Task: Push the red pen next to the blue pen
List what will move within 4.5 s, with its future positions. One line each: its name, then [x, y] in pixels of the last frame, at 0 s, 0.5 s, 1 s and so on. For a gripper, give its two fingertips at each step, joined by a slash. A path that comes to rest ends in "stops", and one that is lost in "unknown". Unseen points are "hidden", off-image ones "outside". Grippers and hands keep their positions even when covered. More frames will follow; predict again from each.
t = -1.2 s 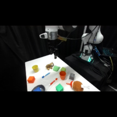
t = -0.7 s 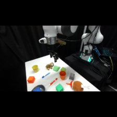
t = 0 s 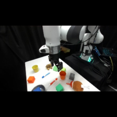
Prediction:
red pen: [53, 82] [53, 82] [53, 82] [53, 82] [53, 82] [53, 82] [52, 81] [47, 79] stops
gripper: [53, 66]/[59, 71] [56, 72]/[64, 78] [62, 78]/[70, 83] [65, 81]/[73, 86] [62, 81]/[69, 84] [57, 81]/[64, 84] [54, 80]/[60, 83] [48, 76]/[54, 78] [46, 73]/[51, 76] [39, 61]/[44, 64]

